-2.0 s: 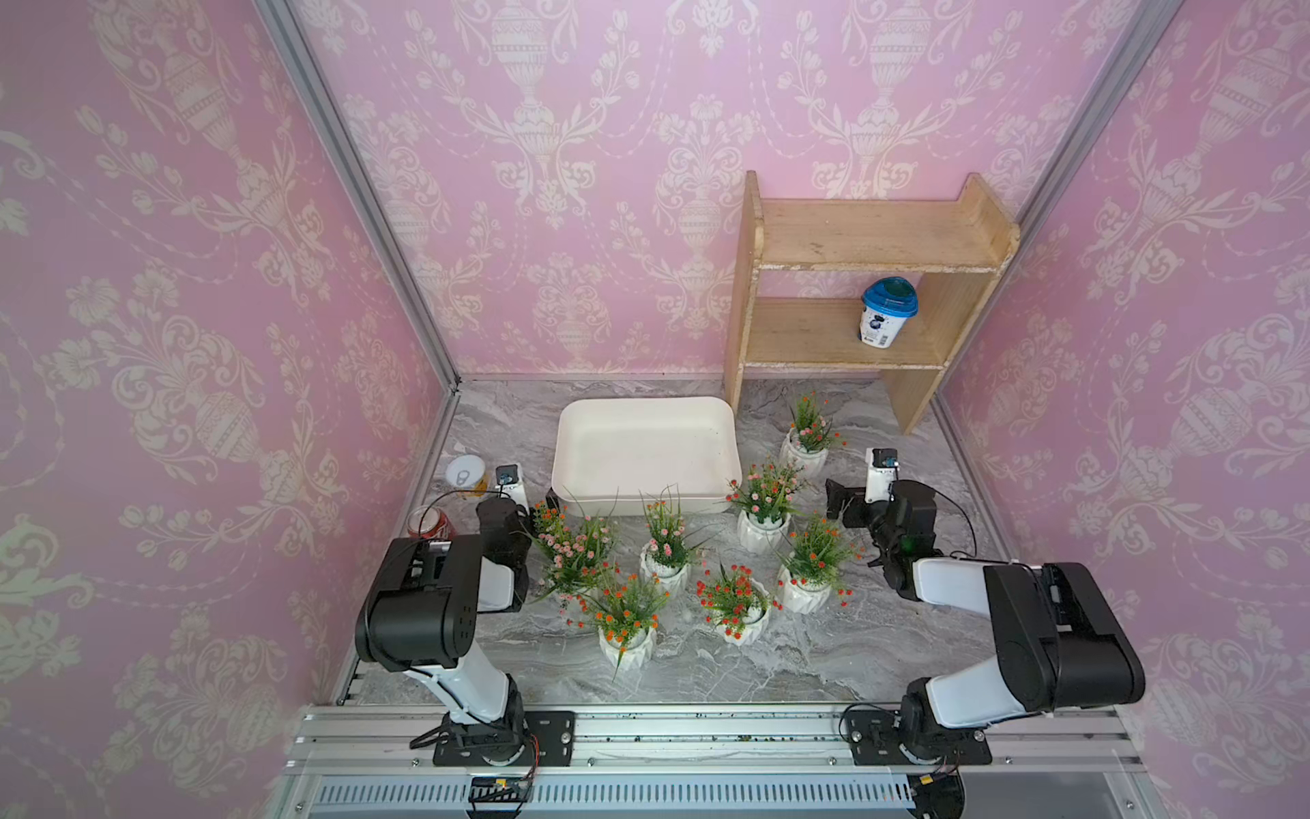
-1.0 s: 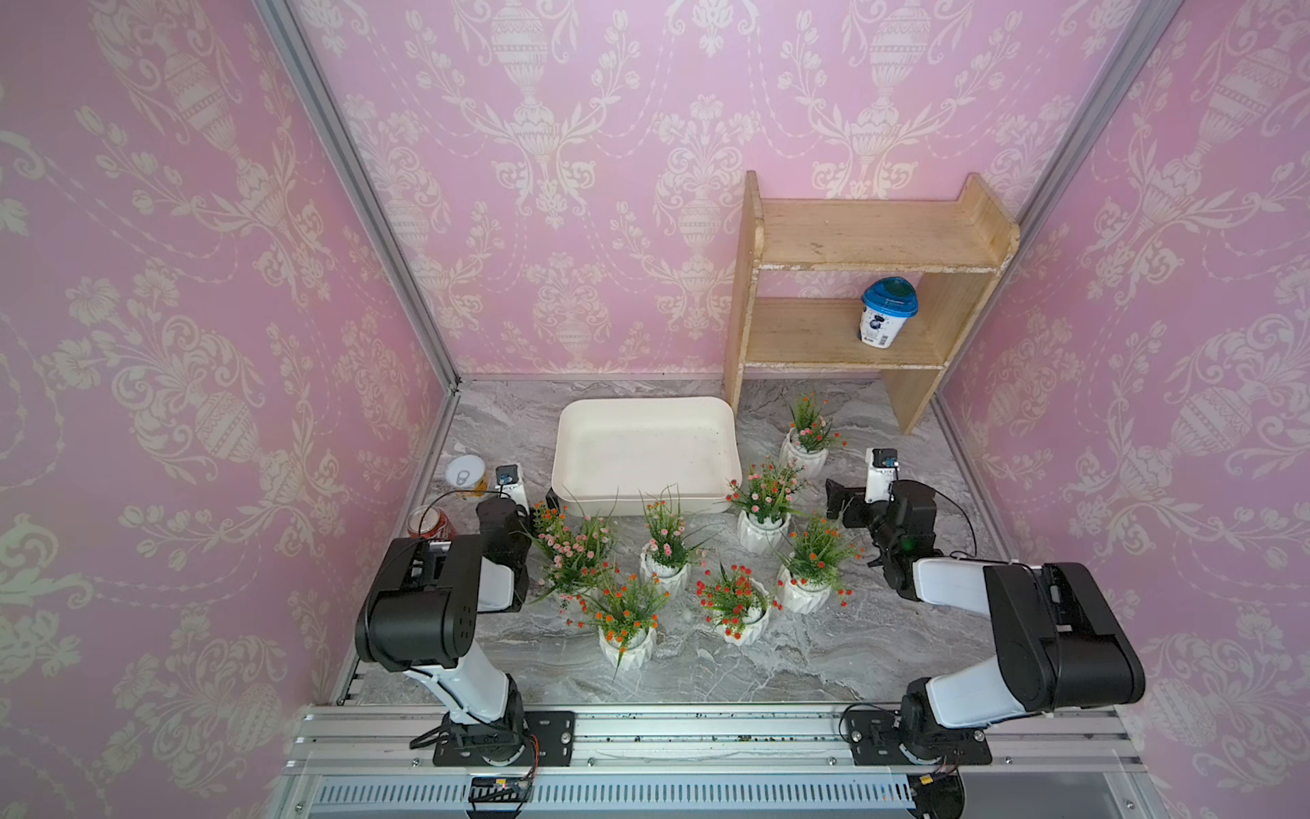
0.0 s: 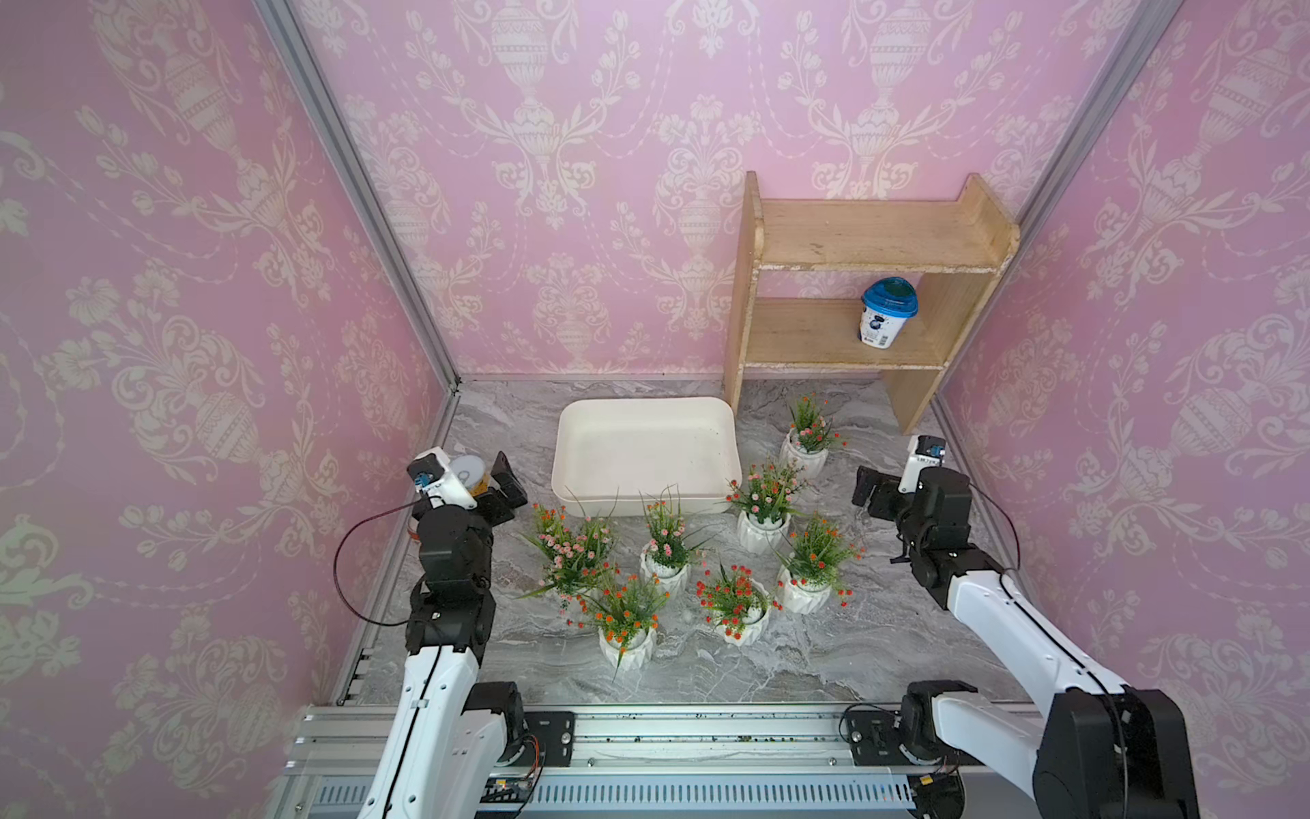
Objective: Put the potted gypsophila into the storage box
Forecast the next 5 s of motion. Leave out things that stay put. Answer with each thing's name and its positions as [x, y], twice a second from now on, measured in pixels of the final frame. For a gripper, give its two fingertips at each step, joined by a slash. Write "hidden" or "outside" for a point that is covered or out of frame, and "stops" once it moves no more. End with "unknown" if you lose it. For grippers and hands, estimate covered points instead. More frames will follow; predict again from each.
gypsophila in white pot: [809, 438] [809, 438] [809, 438] [809, 438] [809, 438] [806, 438] [806, 438] [806, 438] [810, 442] [790, 416] [729, 398]
robot's left gripper: [449, 478]/[504, 455] [471, 443]/[521, 417] [522, 430]/[565, 409] [516, 446]/[560, 422] [507, 453]/[552, 430] [507, 453]/[552, 430] [508, 457]/[554, 435] [505, 461]/[551, 438] stops
robot's right gripper: [860, 468]/[912, 480] [868, 436]/[920, 457] [841, 463]/[882, 485] [831, 455]/[859, 472] [819, 443]/[842, 457] [820, 448]/[836, 457] [825, 447]/[831, 451] [826, 448]/[831, 451] [829, 455]/[833, 457] [814, 424]/[819, 425] [743, 405]/[749, 405]

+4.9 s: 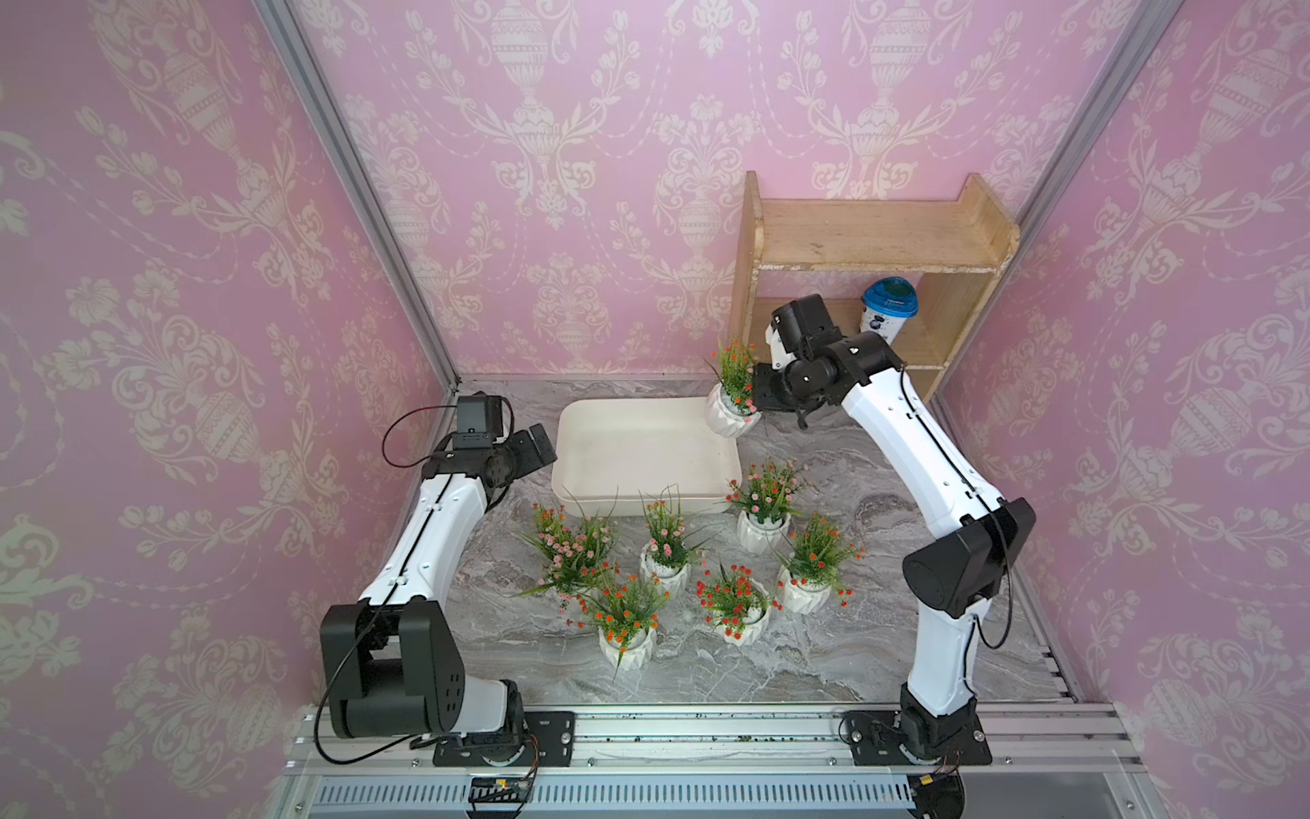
gypsophila in white pot: [735, 395] [704, 407] [703, 408] stops
robot's left gripper: [501, 468]/[548, 445] [501, 468]/[548, 445] [502, 470]/[549, 447] [502, 469]/[549, 447] [503, 471]/[550, 448] [504, 473]/[550, 450] [504, 473]/[550, 450] [503, 474]/[550, 451] [461, 499]/[516, 471] [472, 609]/[521, 572] [501, 612]/[541, 576]
robot's right gripper: [759, 397]/[764, 397] [720, 416]/[725, 417] [724, 411]/[729, 413] [723, 417]/[728, 419] [724, 422]/[728, 424] [723, 422]/[728, 423] [718, 417]/[730, 422] [727, 402]/[746, 409] [746, 420]/[798, 433] [797, 458]/[848, 475] [800, 473]/[850, 490]

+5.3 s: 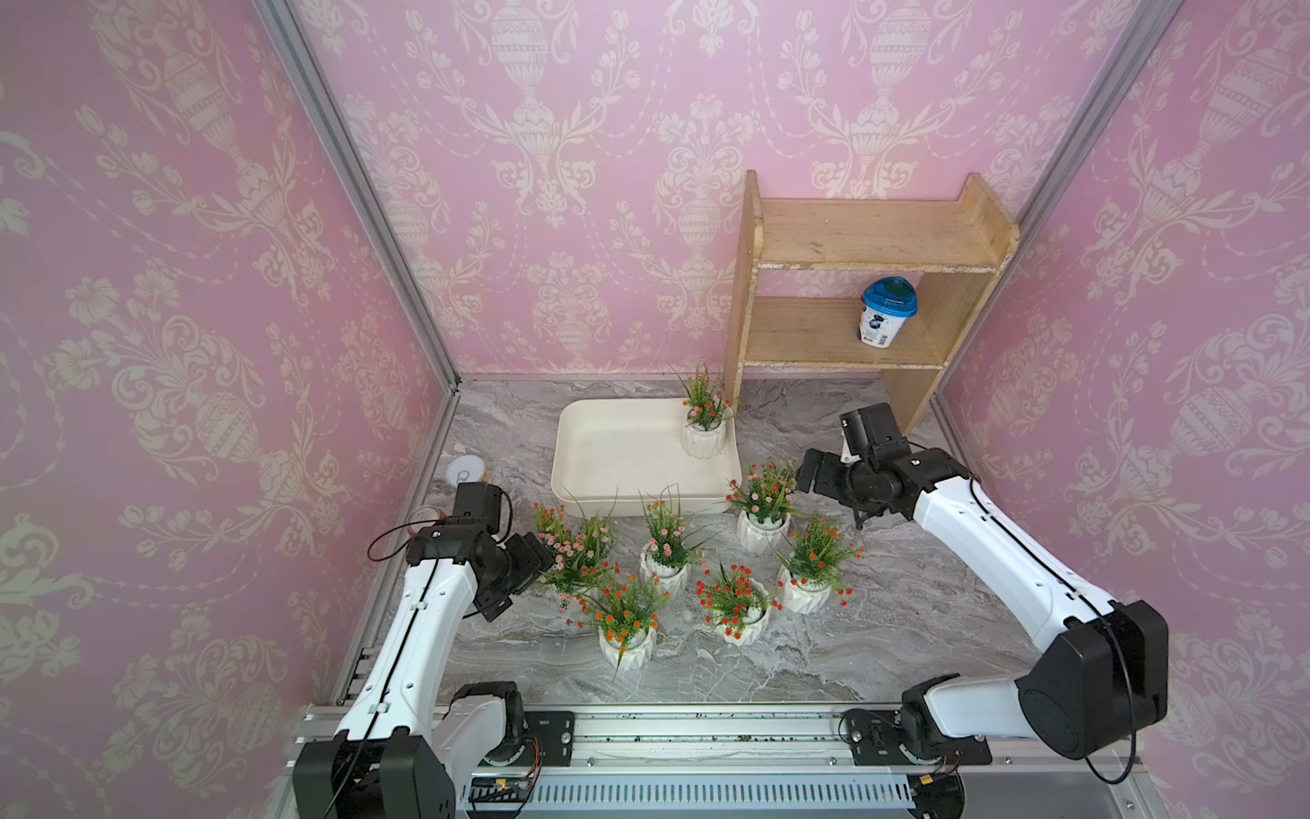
pink gypsophila in white pot: [577, 559] [579, 559] [578, 558] [573, 556] [568, 556] [564, 557] [554, 547] [542, 530] [547, 493] [560, 451] [582, 422]
robot's left gripper: [512, 600]/[549, 566] [529, 595]/[560, 569] [530, 596]/[556, 575] [535, 586]/[550, 575] [538, 587]/[550, 578] [539, 584]/[544, 581] [525, 583]/[530, 580] [509, 553]/[515, 550] [512, 515]/[517, 513] [523, 466]/[529, 463] [550, 435]/[555, 433]
robot's right gripper: [798, 475]/[848, 492] [798, 481]/[848, 498] [800, 484]/[849, 501] [800, 486]/[850, 503] [801, 489]/[851, 506] [803, 489]/[853, 506] [804, 489]/[853, 506] [809, 485]/[859, 504] [814, 485]/[864, 505] [821, 488]/[870, 509] [824, 489]/[873, 509]

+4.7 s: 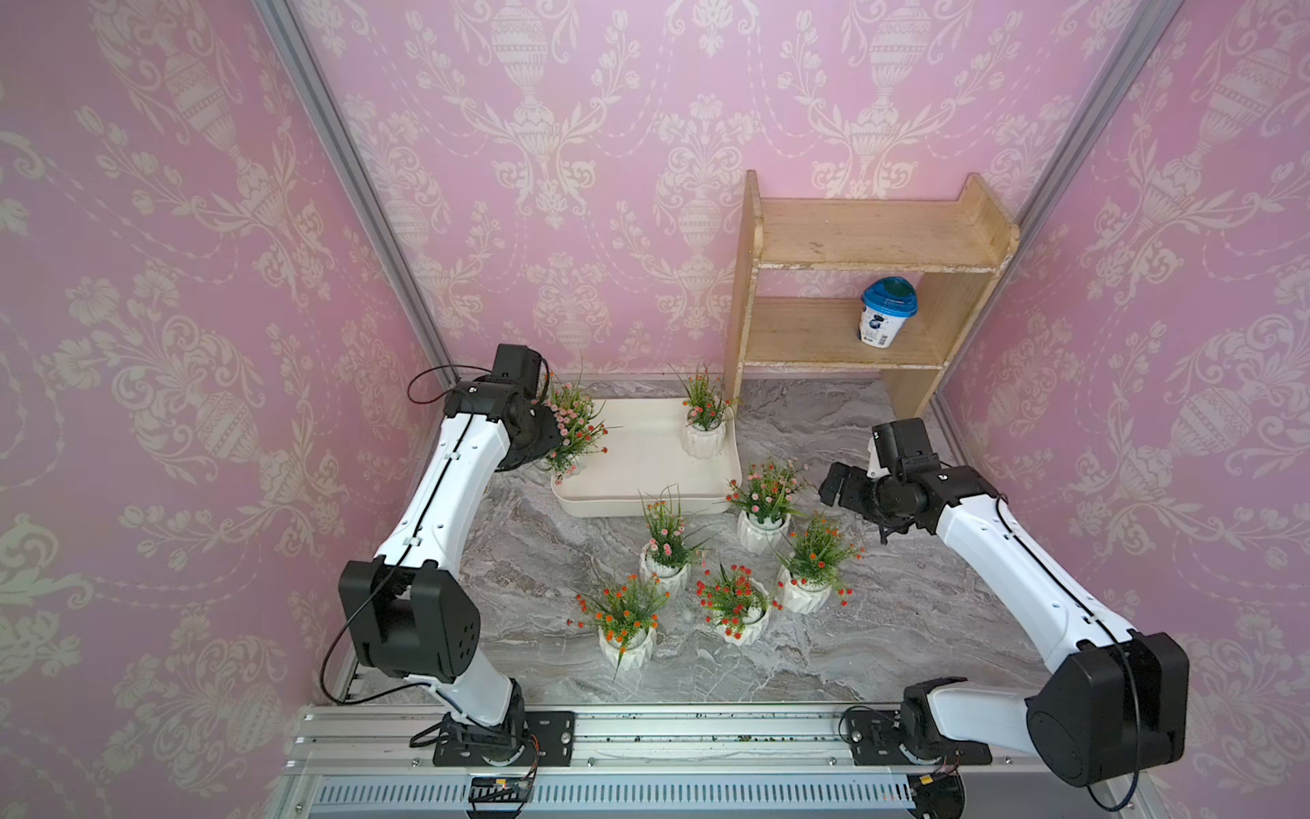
pink gypsophila in white pot: [567, 434] [592, 414] [616, 411] [640, 409] [656, 408] stops
robot's left gripper: [535, 450]/[540, 448] [563, 424]/[568, 422] [614, 414]/[619, 413] [630, 413]/[635, 412] [637, 418]/[641, 417] [638, 424]/[643, 423] [635, 420]/[647, 417] [620, 421]/[650, 415] [591, 406]/[631, 397] [507, 480]/[557, 460] [497, 605]/[548, 583]

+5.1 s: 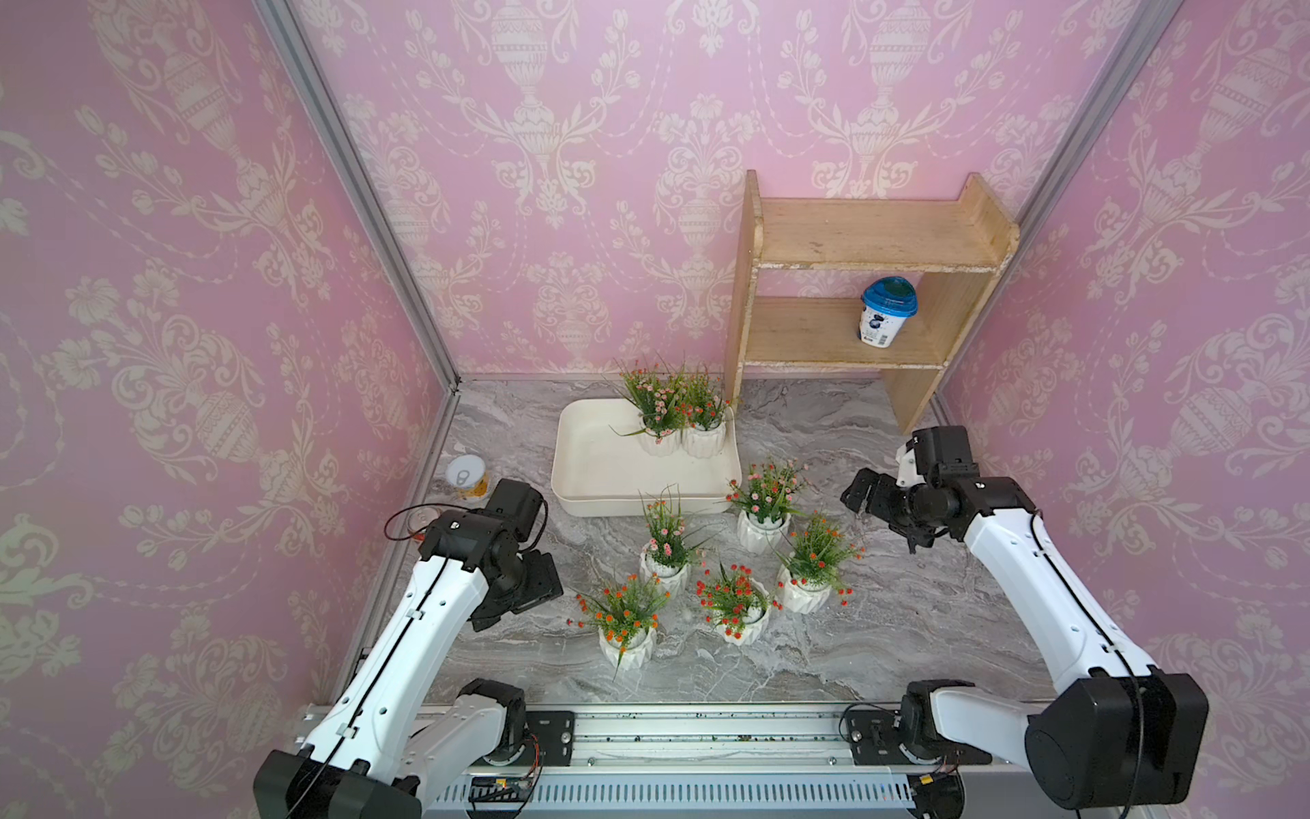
orange gypsophila in white pot: [624, 620] [626, 620] [628, 620] [631, 620] [631, 620] [627, 620] [622, 618] [608, 597] [586, 535] [592, 467] [602, 436]
robot's left gripper: [501, 616]/[551, 594] [533, 642]/[579, 624] [565, 640]/[608, 625] [571, 647]/[609, 634] [577, 644]/[609, 634] [592, 637]/[607, 632] [590, 636]/[597, 634] [580, 618]/[587, 617] [550, 546]/[556, 544] [556, 475]/[563, 474] [575, 438]/[581, 437]

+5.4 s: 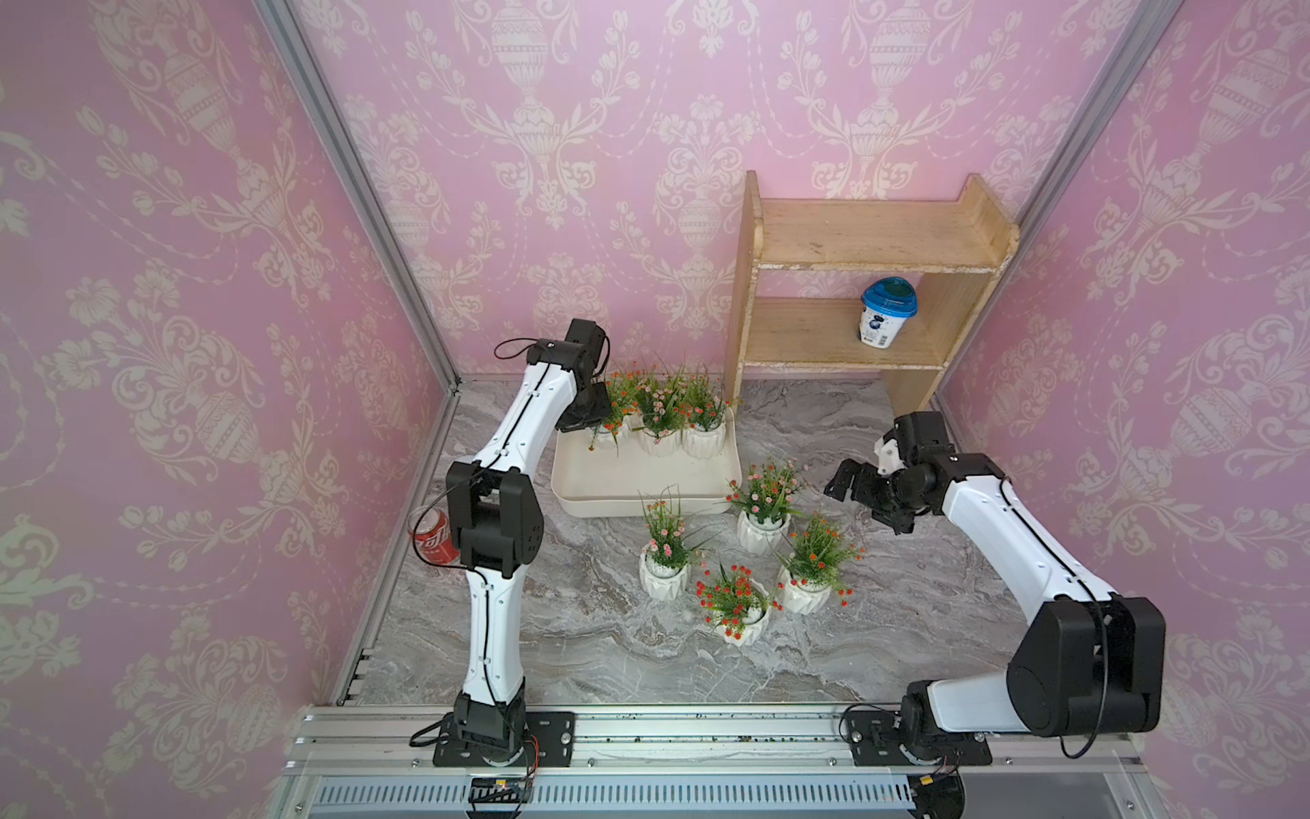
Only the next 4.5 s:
robot's left gripper: [583, 425]/[588, 423] [591, 419]/[596, 418] [592, 422]/[597, 421] [594, 430]/[599, 428] [591, 424]/[604, 421] [583, 413]/[601, 407] [563, 400]/[590, 391] [536, 439]/[580, 421] [550, 470]/[600, 453] [531, 503]/[585, 486]
robot's right gripper: [827, 490]/[872, 514] [824, 492]/[869, 515] [822, 493]/[867, 515] [822, 493]/[868, 515] [822, 493]/[867, 515] [823, 492]/[868, 514] [838, 497]/[887, 521] [867, 533]/[920, 565] [873, 574]/[923, 608] [855, 583]/[896, 610]

